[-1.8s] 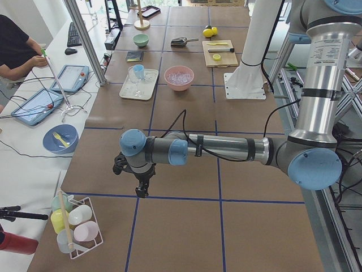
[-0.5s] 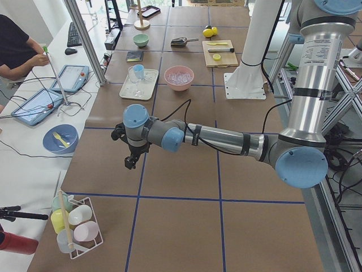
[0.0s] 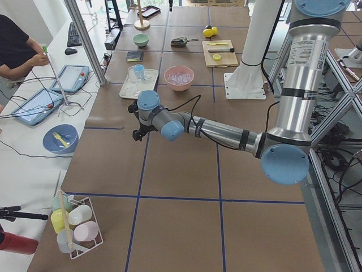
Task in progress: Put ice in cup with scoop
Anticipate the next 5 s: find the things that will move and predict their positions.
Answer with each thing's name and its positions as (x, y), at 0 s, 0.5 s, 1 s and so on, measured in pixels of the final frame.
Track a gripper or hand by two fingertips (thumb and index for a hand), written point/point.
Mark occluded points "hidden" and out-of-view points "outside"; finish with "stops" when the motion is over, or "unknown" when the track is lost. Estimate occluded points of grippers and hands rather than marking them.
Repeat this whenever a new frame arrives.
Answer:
metal scoop: (182, 41) (182, 41) (182, 41) (182, 41) (182, 41) (182, 41) (182, 41) (182, 41) (182, 41) (182, 41) (176, 35)
robot's left gripper: (143, 135)/(158, 127) (154, 117)/(168, 112) (168, 104)/(182, 101) (179, 95)/(192, 94) (180, 94)/(193, 93) (179, 93)/(192, 92) stops
robot's right gripper: (172, 13)/(172, 9) (172, 21)/(172, 17) (175, 24)/(175, 20) (179, 30)/(179, 25) (187, 37)/(188, 32) (190, 40)/(191, 34) (191, 43)/(192, 37) (192, 45)/(192, 39) (192, 44)/(193, 42) (192, 43)/(192, 42) (189, 39)/(189, 38)

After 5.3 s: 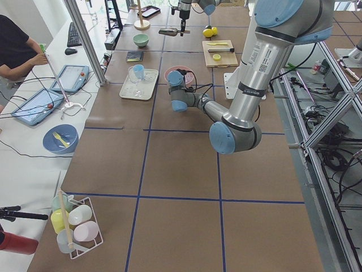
metal scoop: (171, 32) (165, 32) (159, 32) (162, 37) (164, 41) (166, 45) (169, 47) (172, 51) (174, 54) (176, 58) (177, 63)
robot's right gripper: (183, 36)/(183, 35) (175, 35)/(175, 33) (172, 35)/(172, 34) (175, 36)/(174, 35) (176, 38)/(174, 36) (177, 39)/(174, 38) (181, 39)/(178, 38) (184, 39)/(181, 39) (180, 42)/(177, 42) (182, 43)/(179, 43) (183, 46)/(180, 45)

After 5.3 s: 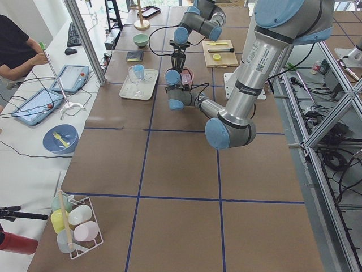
metal scoop: (178, 66) (179, 68) (180, 70) (181, 72) (181, 73) (181, 74) (181, 75) stops
hand on the left: (45, 55)/(48, 60) (45, 55)/(48, 59) (45, 55)/(48, 59) (45, 54)/(48, 59) (45, 54)/(48, 59) (45, 54)/(48, 59) (45, 54)/(48, 59) (45, 54)/(48, 59) (45, 54)/(48, 59) (45, 54)/(48, 59) (38, 51)/(43, 54)
robot's right gripper: (182, 46)/(179, 46) (183, 47)/(180, 47) (184, 49)/(181, 48) (183, 50)/(180, 50) (183, 53)/(180, 53) (183, 55)/(180, 55) (183, 57)/(180, 57) (182, 59)/(180, 59) (182, 62)/(179, 61) stops

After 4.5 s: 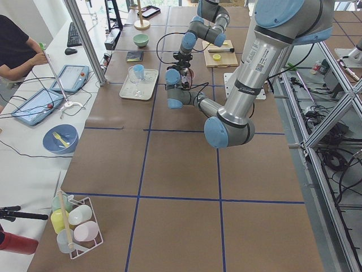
metal scoop: (183, 76) (184, 76) (185, 75) (186, 73) (182, 66) (175, 57) (165, 51) (155, 45) (148, 42) (146, 43) (143, 45)
hand on the left: (45, 54)/(48, 59) (38, 51)/(43, 54) (29, 47)/(36, 49) (8, 42)/(11, 37) (1, 40)/(2, 34) (1, 40)/(1, 35) (1, 39)/(1, 35) (1, 39)/(1, 34) stops
robot's left gripper: (172, 89)/(185, 88) (172, 89)/(185, 88) (172, 90)/(184, 89) (171, 91)/(184, 89) (171, 91)/(184, 90) (169, 92)/(182, 91) (159, 99)/(173, 97) (147, 108)/(161, 105) (136, 117)/(151, 113) (130, 122)/(146, 116) (121, 133)/(136, 124)
robot's right gripper: (183, 61)/(181, 61) (184, 64)/(181, 63) (184, 66)/(181, 65) (186, 66)/(183, 66) (185, 64)/(182, 64) (180, 57)/(177, 57) (174, 45)/(172, 45) (170, 37)/(167, 36) (160, 39)/(158, 38) (156, 38)/(154, 37) (157, 38)/(155, 37)

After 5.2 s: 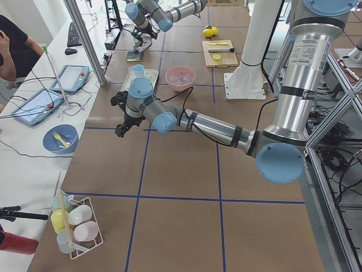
metal scoop: (143, 45) (144, 47) (146, 49) (147, 50) (147, 49) (148, 46) (152, 37) (156, 28) (160, 23) (166, 24) (170, 29)
hand on the left: (2, 37)/(1, 31) (2, 37)/(1, 31) (2, 37)/(1, 32) (6, 38)/(7, 34) (14, 40)/(17, 39) (22, 43)/(27, 44) (31, 48)/(35, 50) (39, 52)/(43, 56) (44, 56)/(48, 60) stops
robot's left gripper: (122, 136)/(137, 126) (128, 142)/(141, 131) (128, 142)/(141, 130) (128, 142)/(141, 130) (128, 142)/(141, 130) (127, 142)/(141, 130) (127, 143)/(140, 131) (129, 147)/(141, 134) (134, 155)/(145, 141) (144, 174)/(153, 158) (149, 188)/(158, 170)
robot's right gripper: (158, 38)/(156, 37) (161, 40)/(159, 39) (162, 38)/(160, 37) (162, 36)/(160, 35) (162, 36)/(160, 35) (162, 36)/(160, 34) (162, 34)/(160, 32) (166, 27)/(165, 25) (176, 24)/(175, 22) (182, 27)/(182, 25) (185, 32)/(184, 30)

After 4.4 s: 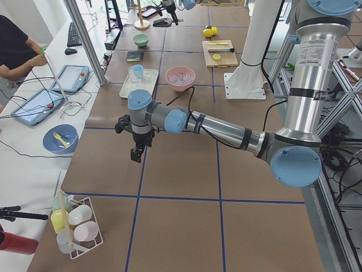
metal scoop: (165, 23) (169, 28) (173, 33) (176, 37) (177, 39) stops
robot's left gripper: (143, 169)/(152, 154) (149, 186)/(157, 169) (150, 189)/(158, 171) (149, 188)/(158, 170) (149, 187)/(157, 169) (148, 186)/(157, 169) (147, 186)/(156, 168) (147, 185)/(156, 167) (147, 186)/(156, 168) (148, 187)/(156, 169) (155, 195)/(162, 176)
robot's right gripper: (181, 26)/(180, 25) (184, 30)/(184, 28) (186, 39)/(186, 37) (189, 42)/(188, 40) (191, 41)/(191, 39) (191, 42)/(191, 38) (186, 38)/(187, 32) (178, 26)/(177, 20) (176, 15)/(174, 9) (176, 12)/(174, 7) (176, 9)/(175, 5)

